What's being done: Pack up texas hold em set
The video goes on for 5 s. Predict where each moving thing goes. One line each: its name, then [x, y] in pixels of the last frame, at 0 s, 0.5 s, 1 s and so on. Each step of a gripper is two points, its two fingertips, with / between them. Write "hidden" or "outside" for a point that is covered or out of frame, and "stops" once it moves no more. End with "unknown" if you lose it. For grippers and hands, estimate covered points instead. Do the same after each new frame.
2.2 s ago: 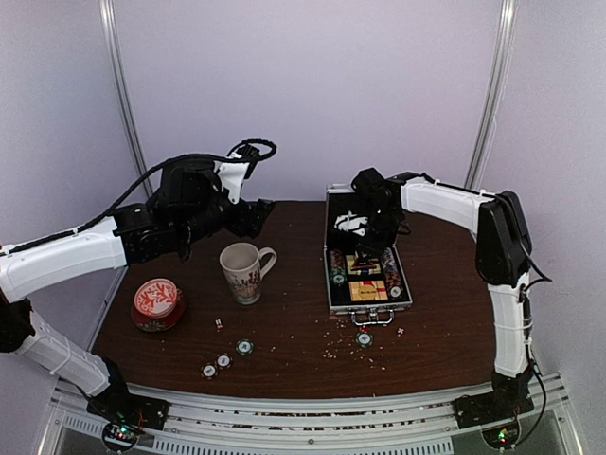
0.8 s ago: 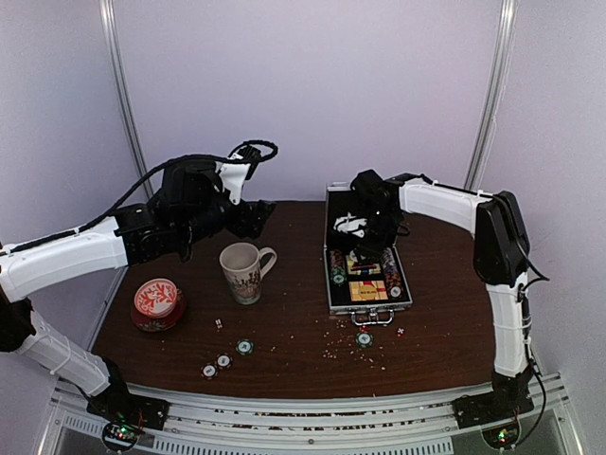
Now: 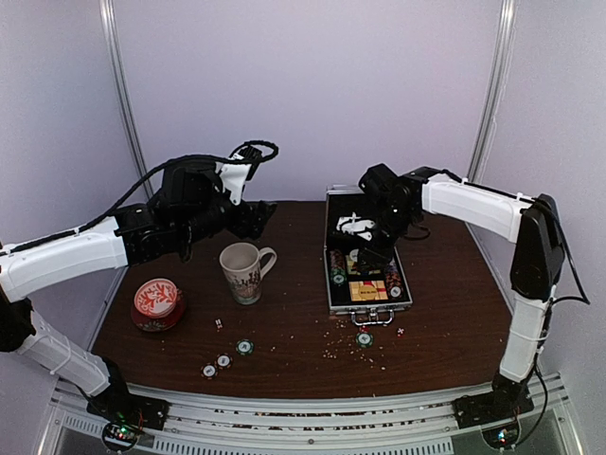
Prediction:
robot's left gripper: [243, 189]/[275, 207] [245, 191]/[276, 209] [245, 191]/[276, 210] [245, 191]/[276, 210] [245, 192]/[277, 210] [246, 192]/[277, 211] [248, 193]/[279, 212] [248, 193]/[279, 212] [249, 194]/[280, 213] [245, 206]/[276, 223] [270, 245]/[295, 266]
robot's right gripper: [360, 272]/[364, 255] [362, 314]/[361, 301] [372, 324]/[371, 316] [370, 328]/[370, 324] [345, 333]/[344, 329] [339, 339]/[337, 331] [328, 331]/[328, 314] [330, 335]/[330, 323] [330, 335]/[330, 329] [350, 286]/[350, 281] [367, 273]/[367, 268]

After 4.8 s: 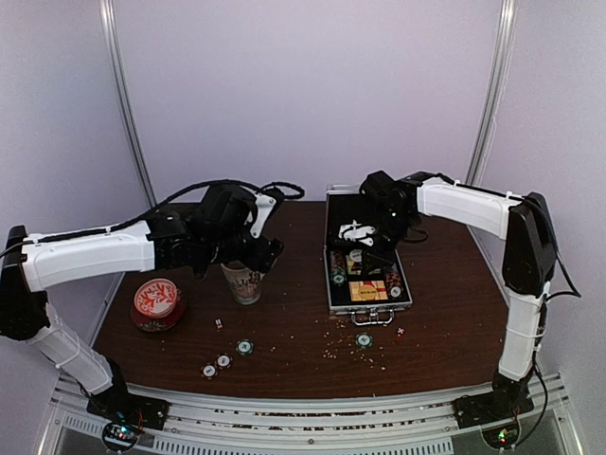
red die: [400, 332] [400, 332] [400, 332] [400, 332] [400, 332] [400, 332] [400, 332] [400, 332] [399, 329] [387, 306] hidden
robot's left gripper: [255, 230]/[282, 248] [280, 249]/[305, 271] [281, 252]/[306, 274] [281, 254]/[306, 277] [273, 240]/[300, 263] [276, 217]/[302, 242] [279, 247]/[300, 272] [289, 251]/[309, 280] stops
robot's right gripper: [364, 271]/[365, 266] [365, 273]/[365, 268] [360, 277]/[360, 271] [355, 279]/[355, 269] [367, 281]/[367, 270] [402, 309]/[401, 294] [411, 336]/[413, 321] [398, 336]/[401, 323] [397, 335]/[399, 329] [384, 299]/[385, 294] [368, 283]/[370, 278]

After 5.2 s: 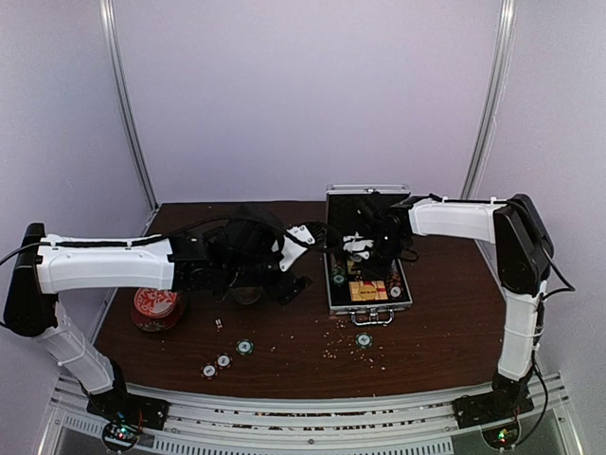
robot's left gripper: [291, 253]/[311, 282] [291, 252]/[311, 282] [290, 252]/[310, 282] [276, 243]/[300, 270] [215, 280]/[240, 294] [197, 314]/[221, 321] [211, 317]/[228, 321] [217, 319]/[226, 322] [217, 324]/[225, 326] [225, 327]/[231, 329] [295, 312]/[301, 315]
robot's right gripper: [366, 278]/[369, 273] [365, 277]/[368, 272] [365, 279]/[369, 272] [370, 263]/[376, 252] [384, 295]/[390, 281] [382, 289]/[387, 274] [383, 291]/[388, 276] [382, 294]/[387, 279] [382, 298]/[387, 283] stops

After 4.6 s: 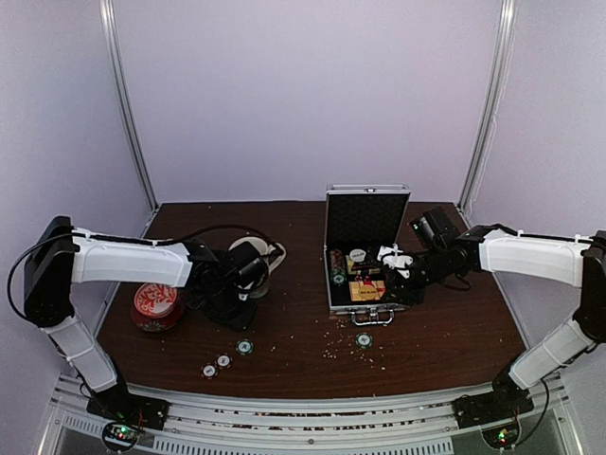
robot's left gripper: [239, 324]/[245, 326] [313, 302]/[319, 305] [375, 266]/[381, 269] [373, 270]/[379, 273] [372, 274]/[379, 276] [373, 274]/[383, 277] [373, 261]/[386, 265] [364, 273]/[378, 279] [303, 316]/[319, 330] [233, 330]/[255, 346] [230, 333]/[252, 347]
robot's right gripper: [382, 300]/[387, 285] [386, 295]/[392, 280] [405, 270]/[415, 257] [407, 268]/[417, 255] [407, 269]/[417, 256] [406, 272]/[416, 258] [406, 272]/[416, 259] [406, 274]/[415, 260] [405, 280]/[414, 266] [403, 284]/[411, 270] [403, 286]/[411, 271]

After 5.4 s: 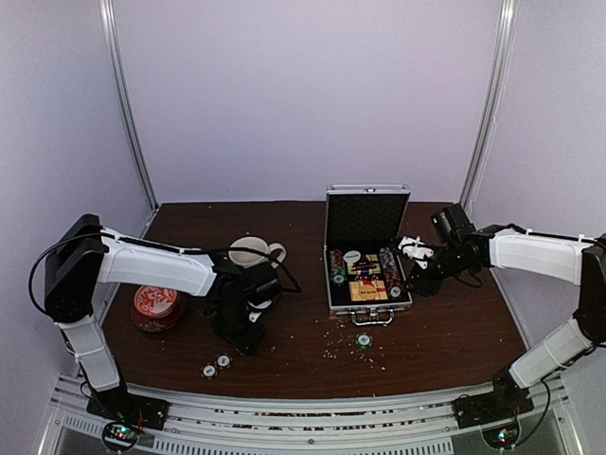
robot's left gripper: [235, 341]/[253, 353] [239, 345]/[253, 355] [295, 327]/[306, 338] [336, 283]/[347, 293] [336, 266]/[347, 275] [338, 273]/[349, 281] [334, 271]/[345, 279] [334, 269]/[350, 280] [331, 270]/[347, 281] [328, 270]/[345, 282] [304, 276]/[322, 290]
robot's right gripper: [402, 289]/[411, 274] [401, 291]/[409, 276] [401, 293]/[409, 278] [401, 294]/[409, 279] [401, 294]/[409, 279] [401, 295]/[409, 280] [401, 296]/[409, 281] [401, 297]/[409, 282] stops

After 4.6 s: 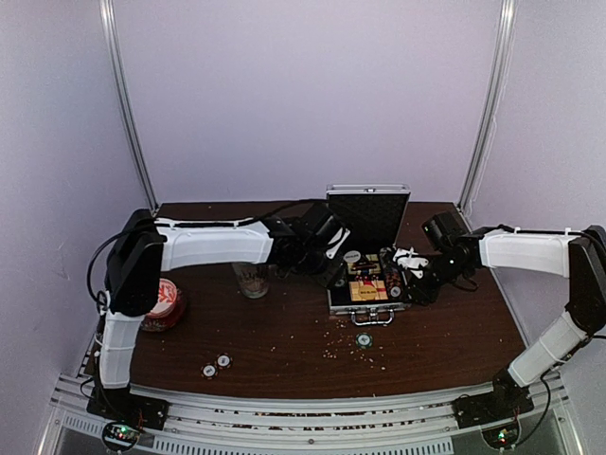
green poker chip: [364, 339] [364, 339] [364, 339] [364, 339] [364, 339] [364, 339] [355, 322] [346, 299] [341, 282] hidden hidden
robot's left gripper: [323, 265]/[341, 278] [294, 286]/[310, 301] [292, 260]/[308, 278] [280, 254]/[295, 272] [279, 252]/[295, 270] [278, 251]/[294, 269] [276, 249]/[292, 267] [270, 243]/[288, 260] stops
robot's right gripper: [401, 301]/[409, 286] [394, 301]/[399, 285] [375, 335]/[373, 315] [372, 348]/[370, 328] [369, 351]/[367, 333] [364, 350]/[362, 336] [357, 338]/[356, 324] [348, 292]/[350, 276] [342, 289]/[345, 274] stops

